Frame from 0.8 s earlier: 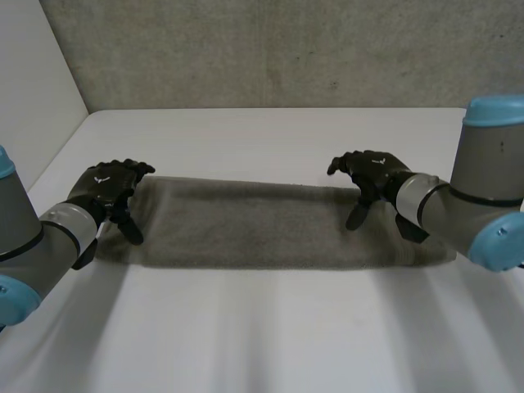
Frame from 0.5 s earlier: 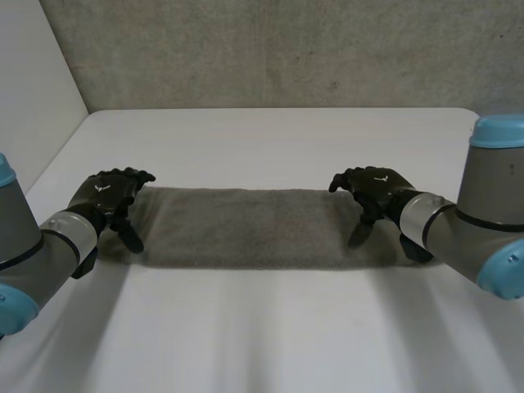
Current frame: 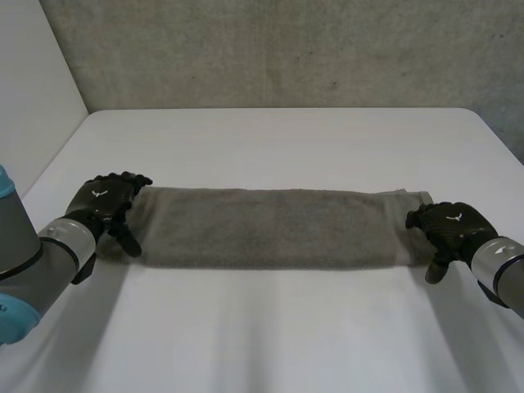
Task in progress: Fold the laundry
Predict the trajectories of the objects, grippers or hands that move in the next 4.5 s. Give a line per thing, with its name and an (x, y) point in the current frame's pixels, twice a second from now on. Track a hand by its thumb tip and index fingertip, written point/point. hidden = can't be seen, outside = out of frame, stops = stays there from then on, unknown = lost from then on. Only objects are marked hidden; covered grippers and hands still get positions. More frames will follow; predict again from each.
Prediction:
gray towel: (269, 228) (286, 231) (303, 233) (260, 237) (260, 237) (260, 237) (260, 237) (288, 249) (288, 255) (280, 258)
left robot hand: (137, 254)/(151, 183) (136, 253)/(150, 181) (135, 251)/(150, 179) (135, 247)/(148, 174) (138, 249)/(151, 174) (161, 260)/(178, 183) (166, 262)/(183, 184) (157, 204)/(172, 115) (183, 224)/(196, 139) (218, 268)/(230, 192)
right robot hand: (431, 280)/(408, 226) (434, 224)/(418, 183) (438, 168)/(427, 139) (170, 259)/(161, 248) (174, 262)/(156, 248) (327, 278)/(304, 235) (349, 269)/(336, 239) (341, 221)/(326, 197) (331, 235)/(312, 195) (320, 267)/(297, 207)

